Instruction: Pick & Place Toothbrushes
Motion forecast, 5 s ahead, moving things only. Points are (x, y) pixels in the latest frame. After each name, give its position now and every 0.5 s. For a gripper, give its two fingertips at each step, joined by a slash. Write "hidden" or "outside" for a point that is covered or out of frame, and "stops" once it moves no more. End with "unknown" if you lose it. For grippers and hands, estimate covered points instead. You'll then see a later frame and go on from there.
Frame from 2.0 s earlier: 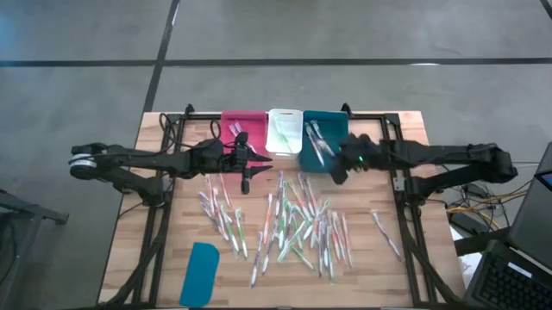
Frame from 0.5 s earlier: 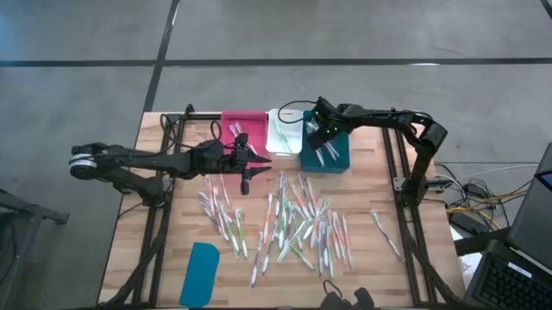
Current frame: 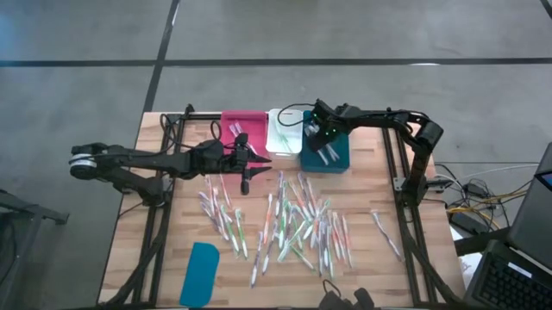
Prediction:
green wrapped toothbrush: (292, 240) (292, 240) (292, 240) (292, 240) (292, 240) (292, 240) (292, 240) (292, 240) (291, 238) (290, 229) (290, 202)
robot's right gripper: (320, 141)/(322, 140) (319, 141)/(325, 138) (318, 132)/(324, 127) (311, 136)/(314, 132) (302, 174)/(303, 171) (300, 205)/(298, 200) (298, 223)/(294, 216) (298, 234)/(294, 226) (300, 234)/(297, 229) (301, 229)/(300, 228) (297, 200)/(297, 199)

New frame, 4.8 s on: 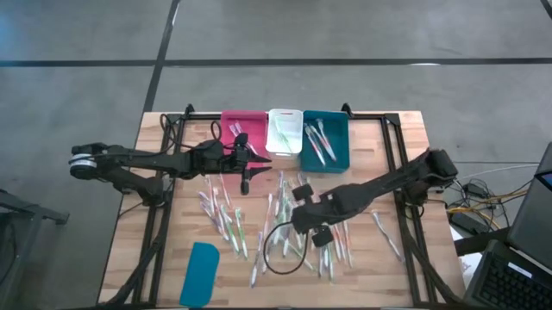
green wrapped toothbrush: (292, 220) (286, 177) (281, 135) (279, 109) (279, 111) (279, 114) (279, 123) (281, 127) (282, 129) stops
robot's right gripper: (299, 217)/(299, 217) (293, 175)/(293, 174) (289, 136)/(289, 135) (287, 116)/(287, 115) (286, 116)/(287, 116) (284, 124)/(284, 123) (284, 132)/(285, 131) (288, 135)/(288, 134) (288, 138)/(289, 138) (285, 142)/(290, 140) (276, 132)/(281, 129)

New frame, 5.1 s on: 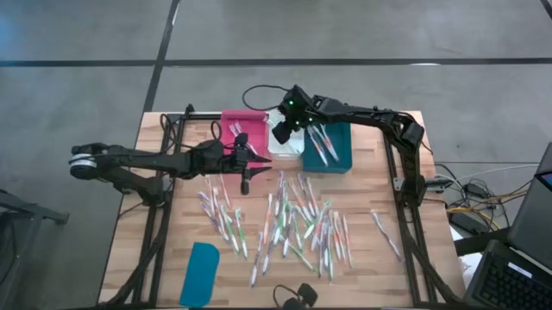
robot's right gripper: (275, 132)/(279, 128) (278, 136)/(281, 131) (278, 138)/(281, 134) (279, 134)/(279, 133) (283, 128)/(283, 128) (285, 127)/(285, 127) (284, 134)/(285, 134) (284, 133)/(284, 132) (282, 129)/(282, 129) (282, 127)/(282, 127) (286, 130)/(286, 130)

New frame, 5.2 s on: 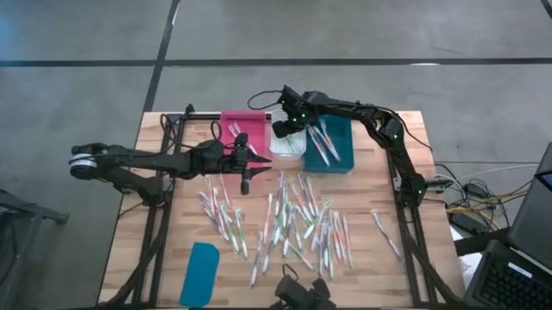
robot's left gripper: (271, 161)/(271, 167) (271, 161)/(271, 167) (269, 164)/(270, 170) (265, 162)/(266, 167) (248, 153)/(251, 158) (225, 138)/(230, 141) (199, 135)/(204, 136) (208, 134)/(213, 135) (220, 135)/(224, 136) (212, 128)/(217, 129) (220, 125)/(224, 127)
robot's right gripper: (288, 133)/(288, 133) (285, 133)/(287, 132) (286, 124)/(290, 122) (331, 107)/(331, 107) (354, 127)/(354, 126) (363, 137)/(363, 137) (355, 140)/(355, 140) (353, 138)/(354, 138) (348, 137)/(348, 137) (349, 129)/(349, 129) (344, 117)/(345, 117)

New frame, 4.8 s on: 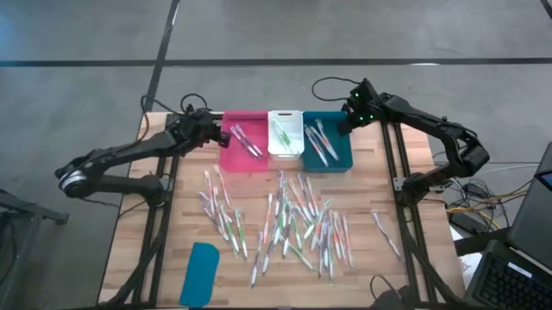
purple wrapped toothbrush: (256, 260) (256, 260) (256, 260) (256, 260) (256, 260) (256, 260) (256, 260) hidden hidden hidden (256, 162)
robot's left gripper: (216, 124)/(220, 126) (228, 135)/(231, 138) (240, 178)/(242, 182) (248, 231)/(249, 234) (257, 246)/(258, 253) (259, 244)/(263, 253) (258, 243)/(262, 252) (259, 244)/(262, 249) (259, 244)/(259, 245) (259, 208)/(259, 208) (257, 146)/(257, 146)
robot's right gripper: (347, 122)/(347, 122) (341, 115)/(341, 115) (339, 128)/(339, 128) (339, 128)/(339, 128) (339, 128)/(339, 128) (339, 129)/(339, 129) (339, 130)/(339, 130) stops

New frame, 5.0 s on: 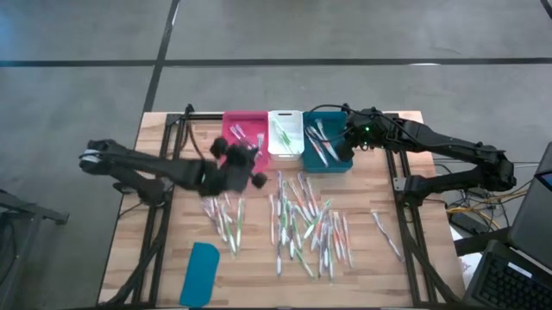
purple wrapped toothbrush: (256, 162) (248, 125) (248, 121) (243, 129) (236, 134) (230, 137) stops
robot's left gripper: (257, 146)/(257, 146) (252, 111)/(252, 111) (248, 110)/(248, 110) (244, 125)/(244, 125) (234, 127)/(234, 127) (228, 126)/(229, 126) (226, 124)/(230, 125) (227, 119)/(232, 119) (233, 119)/(237, 121) (243, 137)/(246, 140) (246, 154)/(249, 158)

